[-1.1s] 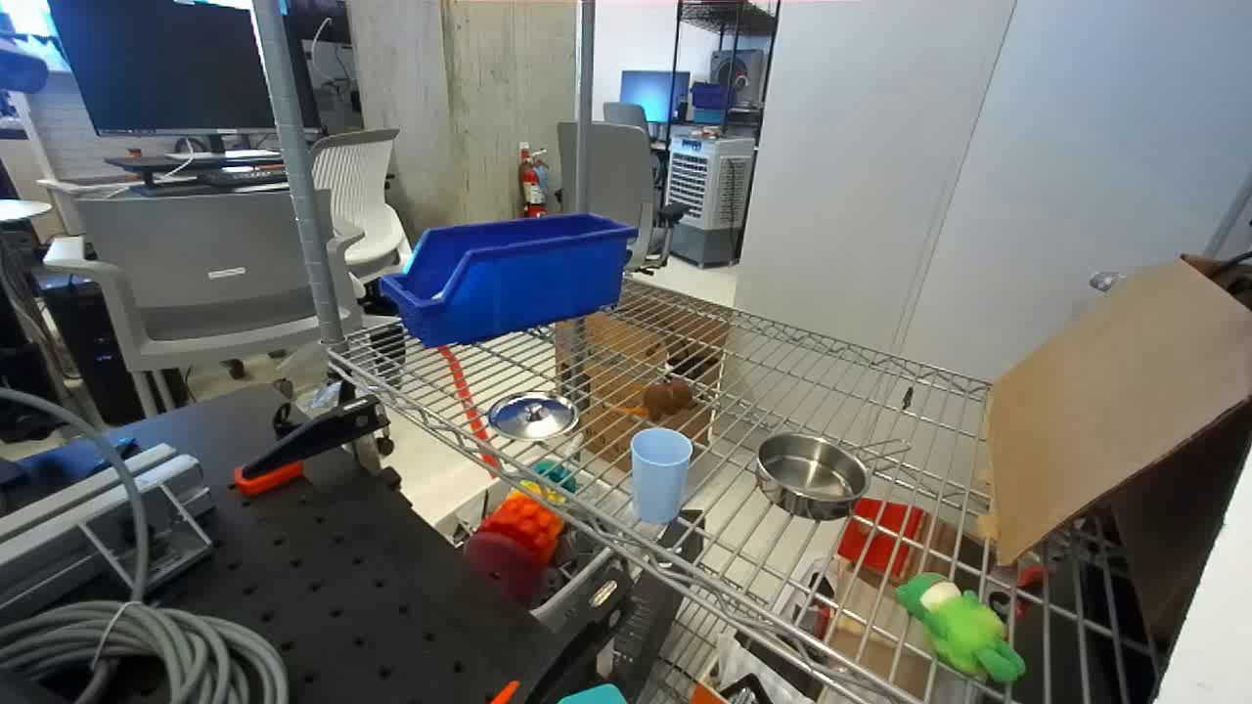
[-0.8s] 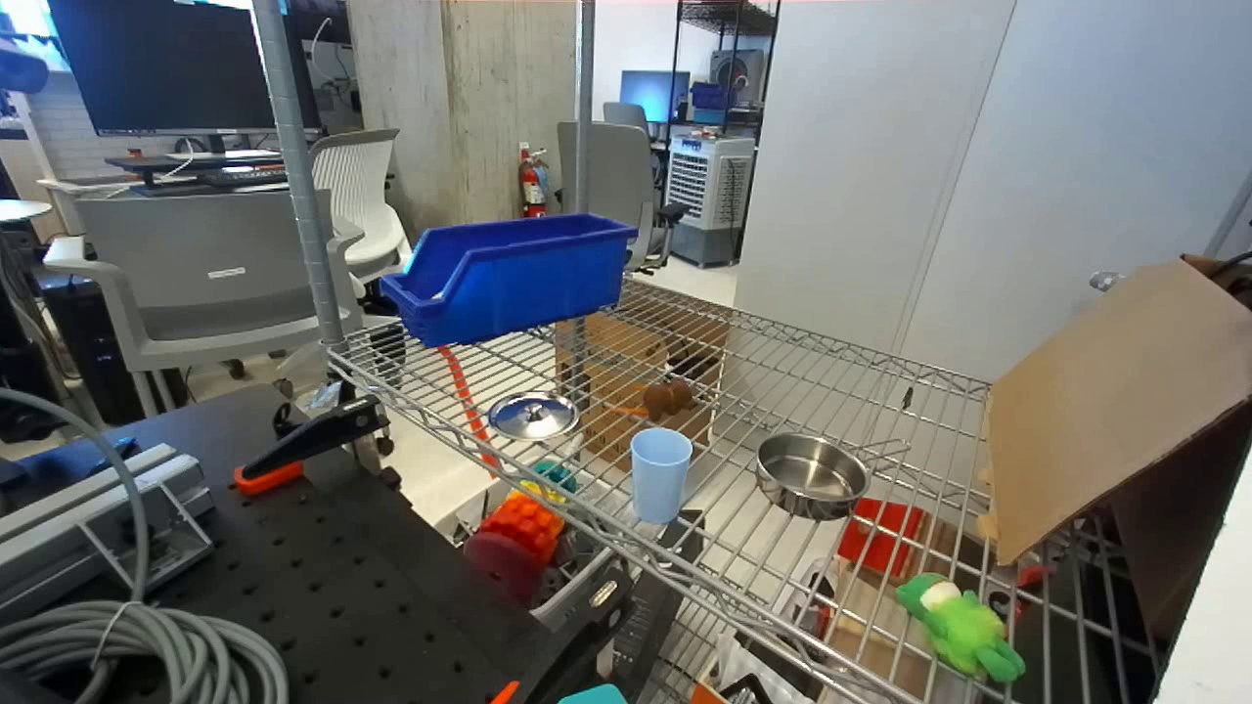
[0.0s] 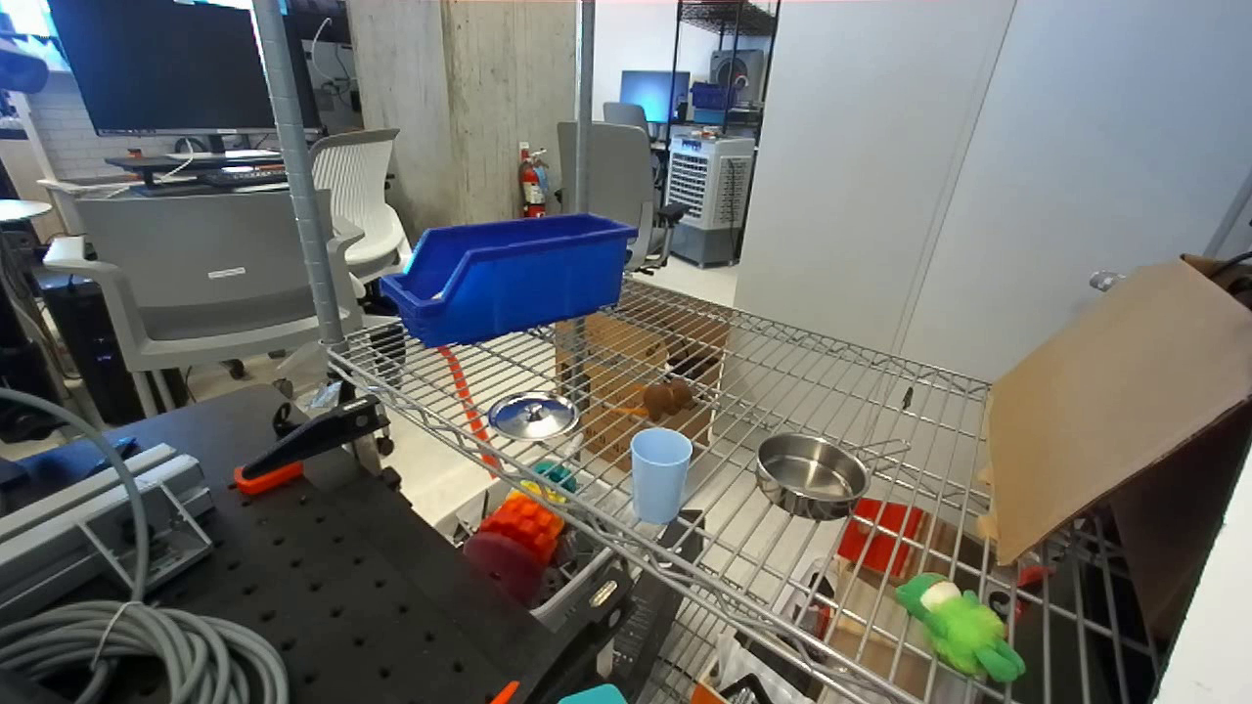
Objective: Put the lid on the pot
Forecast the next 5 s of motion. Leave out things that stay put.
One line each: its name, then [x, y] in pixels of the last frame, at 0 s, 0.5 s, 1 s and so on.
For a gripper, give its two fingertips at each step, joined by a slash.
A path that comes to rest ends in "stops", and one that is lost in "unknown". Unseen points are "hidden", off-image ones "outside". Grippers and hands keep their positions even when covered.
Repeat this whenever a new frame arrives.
silver metal lid: [532, 417] [532, 417] [532, 417] [532, 417] [532, 417] [533, 417] [540, 408] [553, 367] [603, 323] [700, 312] [775, 371]
gripper: outside outside [530, 188]/[460, 175] [555, 335]/[500, 307] [570, 402]/[520, 376] [567, 410]/[520, 388] [555, 418]/[533, 408] [555, 403]/[544, 398] [609, 299]/[598, 293] [724, 308]/[712, 302] [794, 373]/[780, 366]

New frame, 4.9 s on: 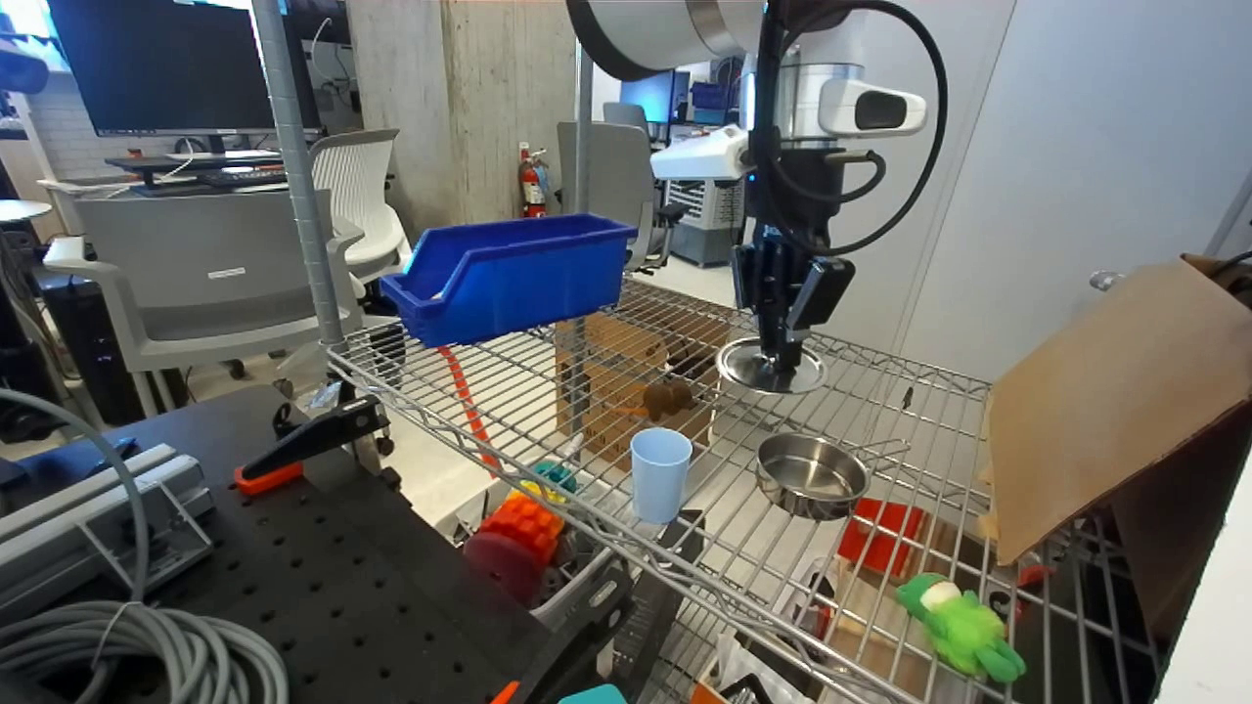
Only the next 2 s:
silver metal lid: [771, 366] [802, 405] [802, 440] stops
gripper: [788, 366]/[774, 359] [821, 405]/[807, 397] [817, 441]/[804, 432] [828, 461]/[815, 451] [834, 466]/[814, 452]

